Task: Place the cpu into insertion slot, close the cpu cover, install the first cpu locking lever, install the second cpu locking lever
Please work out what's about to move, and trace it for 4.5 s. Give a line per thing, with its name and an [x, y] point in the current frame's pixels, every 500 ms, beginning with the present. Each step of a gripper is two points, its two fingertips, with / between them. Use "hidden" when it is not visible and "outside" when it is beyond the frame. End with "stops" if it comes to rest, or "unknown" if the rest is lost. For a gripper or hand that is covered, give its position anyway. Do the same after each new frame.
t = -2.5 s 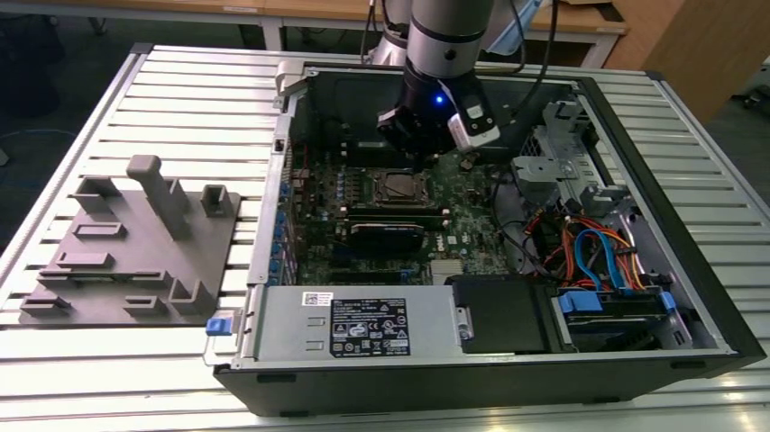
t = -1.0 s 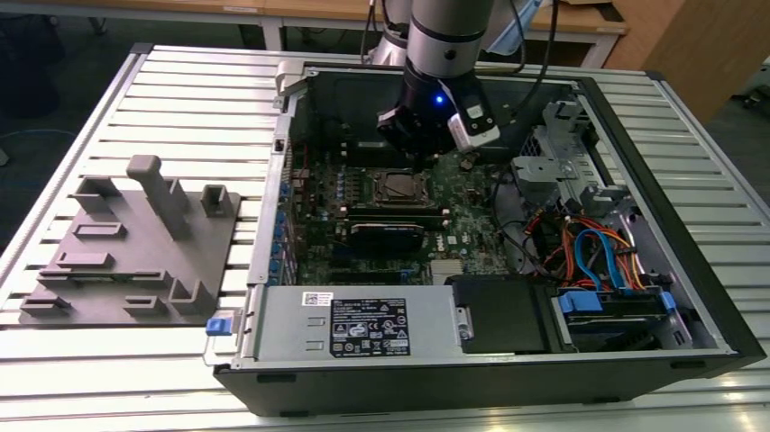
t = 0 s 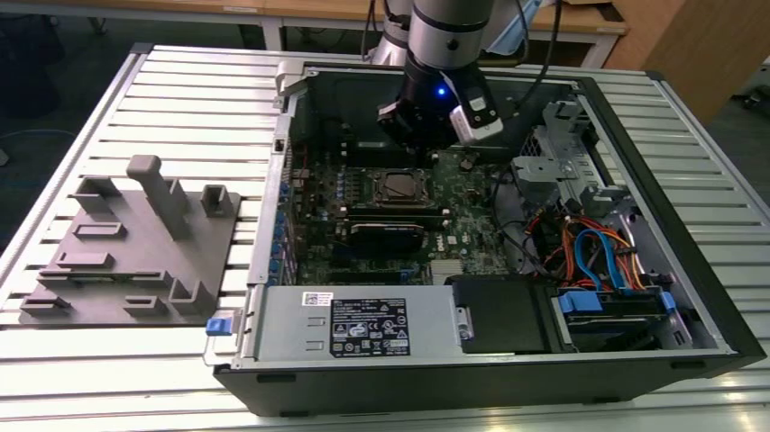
gripper: [415, 170]/[415, 170] [415, 175]/[415, 175] [415, 181]/[415, 181] [413, 185]/[413, 185] [410, 188]/[410, 188] [410, 189]/[410, 189] [410, 189]/[410, 189] [410, 190]/[409, 190] [408, 191]/[407, 191] [401, 191]/[400, 191]

